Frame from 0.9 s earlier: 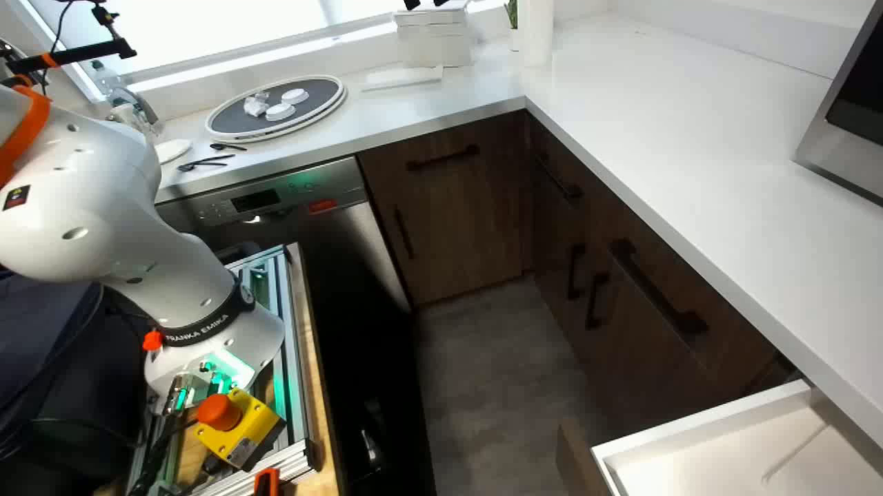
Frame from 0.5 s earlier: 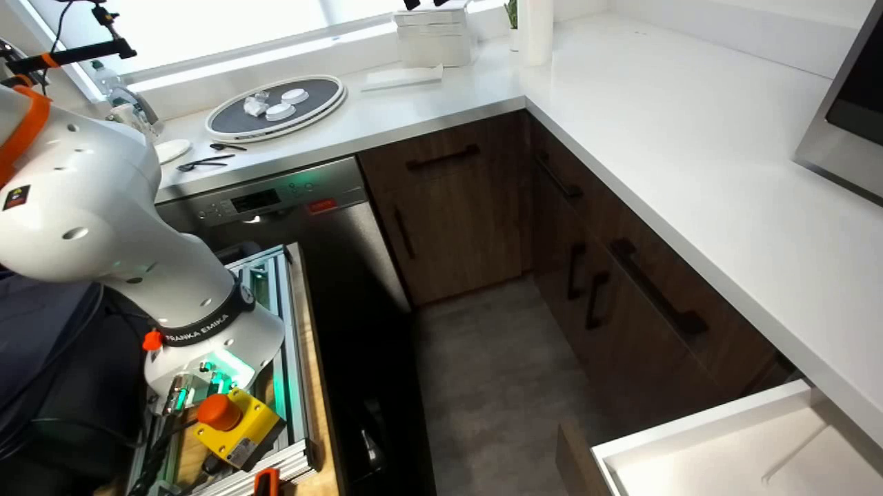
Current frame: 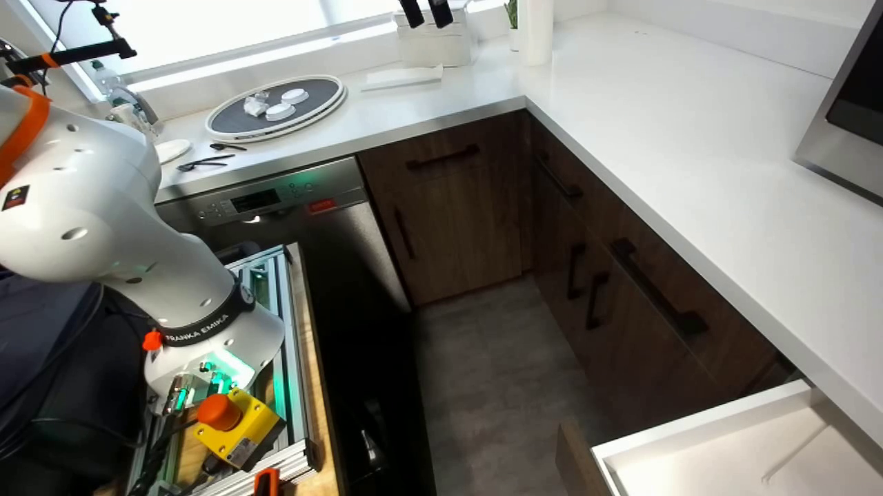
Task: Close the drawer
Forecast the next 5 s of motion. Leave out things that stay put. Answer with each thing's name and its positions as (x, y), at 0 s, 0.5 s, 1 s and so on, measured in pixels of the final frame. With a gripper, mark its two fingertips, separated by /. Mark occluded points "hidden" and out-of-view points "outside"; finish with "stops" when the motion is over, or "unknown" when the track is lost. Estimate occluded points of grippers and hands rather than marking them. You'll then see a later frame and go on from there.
gripper: (446, 25)/(420, 27) (445, 104)/(422, 96) (489, 190)/(460, 173) (515, 292)/(487, 255) (521, 279)/(491, 245) (525, 344)/(498, 297) (547, 414)/(515, 356) (567, 467)/(532, 402) (572, 466)/(537, 401) outside/(558, 451) outside

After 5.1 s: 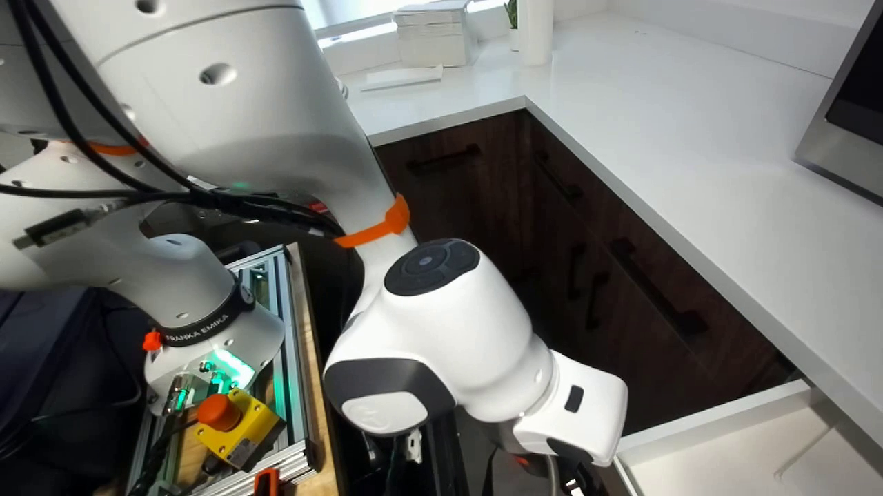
white drawer with dark wood front: (746, 453) (764, 452) (784, 449) (787, 448) (792, 446) (796, 444) stops
gripper: outside (636, 483)/(636, 483) (684, 468)/(684, 468) (693, 468)/(693, 467) (721, 447)/(720, 446) (763, 430)/(762, 430) (788, 422)/(787, 421) (803, 417)/(802, 416) (800, 423)/(794, 418) (745, 402)/(701, 370) (617, 362)/(573, 321)

